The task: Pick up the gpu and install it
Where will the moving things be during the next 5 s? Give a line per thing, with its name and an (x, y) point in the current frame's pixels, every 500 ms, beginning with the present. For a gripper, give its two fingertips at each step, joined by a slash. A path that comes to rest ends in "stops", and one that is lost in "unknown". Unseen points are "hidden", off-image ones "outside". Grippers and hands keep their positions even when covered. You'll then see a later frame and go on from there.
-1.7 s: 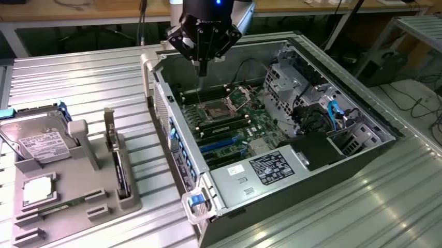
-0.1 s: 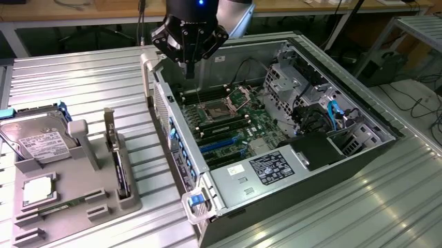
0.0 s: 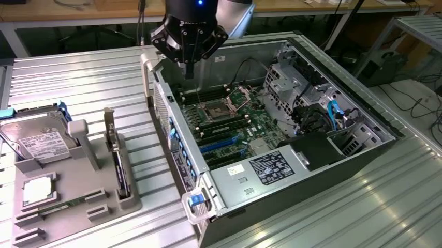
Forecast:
gripper: (188, 76)/(188, 76) (185, 77)/(185, 77) (182, 79)/(181, 79) (178, 80)/(178, 80) (172, 81)/(172, 81) (166, 82)/(166, 82) (161, 84)/(160, 84) (155, 86)/(155, 86) (149, 88)/(148, 88) (141, 90)/(141, 90) (134, 91)/(133, 92)

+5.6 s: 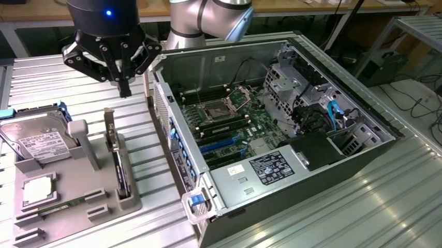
gripper: (126, 94)/(125, 94) (115, 97)/(114, 97) (103, 100)/(103, 100) (95, 102)/(94, 102) (92, 103)/(92, 103) (92, 103)/(92, 103) (93, 103)/(92, 103) (99, 101)/(86, 104) (107, 99)/(77, 106) (110, 102)/(80, 110) (110, 104)/(81, 112)

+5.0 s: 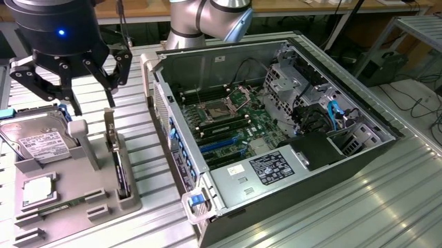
gripper: (110, 104)/(81, 112) (111, 109)/(83, 116) (113, 114)/(84, 121) (115, 119)/(87, 127) (117, 123)/(89, 131) (118, 126)/(91, 133) (118, 128)/(92, 136) (119, 130)/(92, 138) (120, 134)/(94, 142) (122, 137)/(96, 145) (125, 139)/(99, 147)

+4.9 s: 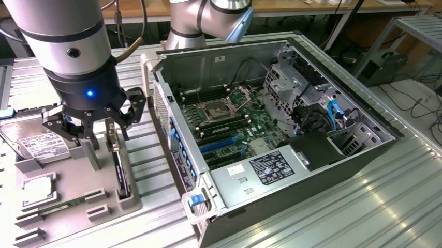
gripper: (125, 138)/(99, 146) (126, 141)/(101, 149) (128, 147)/(103, 155) (129, 151)/(104, 159) (130, 154)/(105, 161) (130, 156)/(106, 163) (130, 156)/(106, 164) (131, 159)/(107, 166) (134, 159)/(105, 168) stops

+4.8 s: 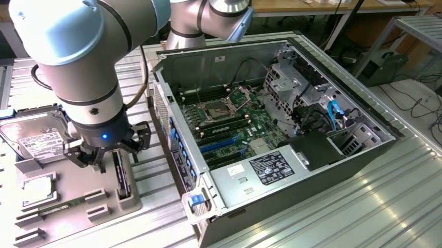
gripper: (135, 160)/(106, 169) (135, 160)/(106, 169) (133, 162)/(108, 169) (131, 163)/(110, 170) (128, 165)/(114, 169) stops

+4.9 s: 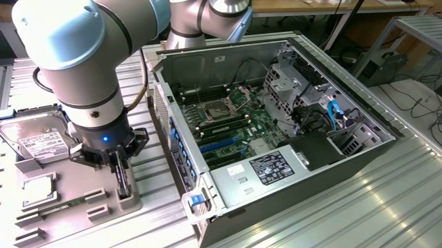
graphics card: (118, 161) (117, 159) (116, 156) (115, 152) (113, 147) (111, 142) (109, 138) (107, 133) (106, 128) (104, 124) (102, 118)
gripper: (126, 166)/(117, 169) (125, 163)/(116, 166) (124, 160)/(115, 163) (122, 155)/(112, 158) (120, 150)/(110, 152) (119, 144)/(108, 147) (117, 139)/(106, 142) (115, 134)/(104, 137) (114, 129)/(102, 131) (112, 122)/(100, 125) (109, 115)/(97, 118)

